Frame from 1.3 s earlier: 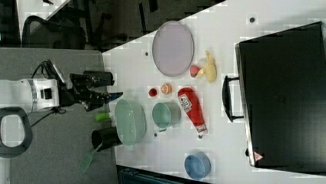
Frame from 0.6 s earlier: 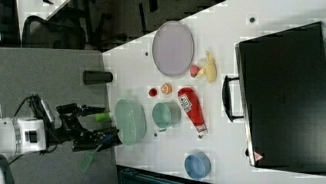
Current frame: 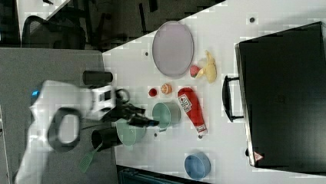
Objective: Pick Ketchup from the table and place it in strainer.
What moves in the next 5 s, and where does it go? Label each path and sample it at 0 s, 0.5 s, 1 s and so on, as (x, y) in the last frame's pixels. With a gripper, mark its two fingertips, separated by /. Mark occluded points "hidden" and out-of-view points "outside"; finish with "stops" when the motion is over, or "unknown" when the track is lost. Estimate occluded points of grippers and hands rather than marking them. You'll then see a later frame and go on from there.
red plush ketchup bottle: (193, 109) (193, 109) (193, 109) (192, 109) (192, 108) (166, 107) (129, 104) (112, 106) (120, 112) (127, 119) (131, 121)
black two-finger gripper: (159, 123)/(145, 111) (173, 116)/(163, 108) (187, 109)/(180, 104) (195, 107)/(190, 104) (199, 108)/(194, 106) (176, 107)/(171, 105) (139, 104)/(134, 104) (121, 106)/(116, 106) (126, 113)/(122, 112) (131, 120)/(127, 119) (116, 125)/(109, 122)

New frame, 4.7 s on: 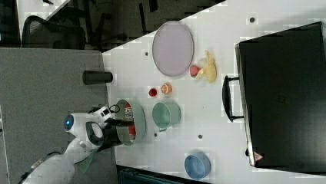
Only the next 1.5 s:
black two-finger gripper: (133, 124)/(129, 122) (102, 126)/(93, 122) (97, 120)/(85, 110) (101, 112)/(88, 96)

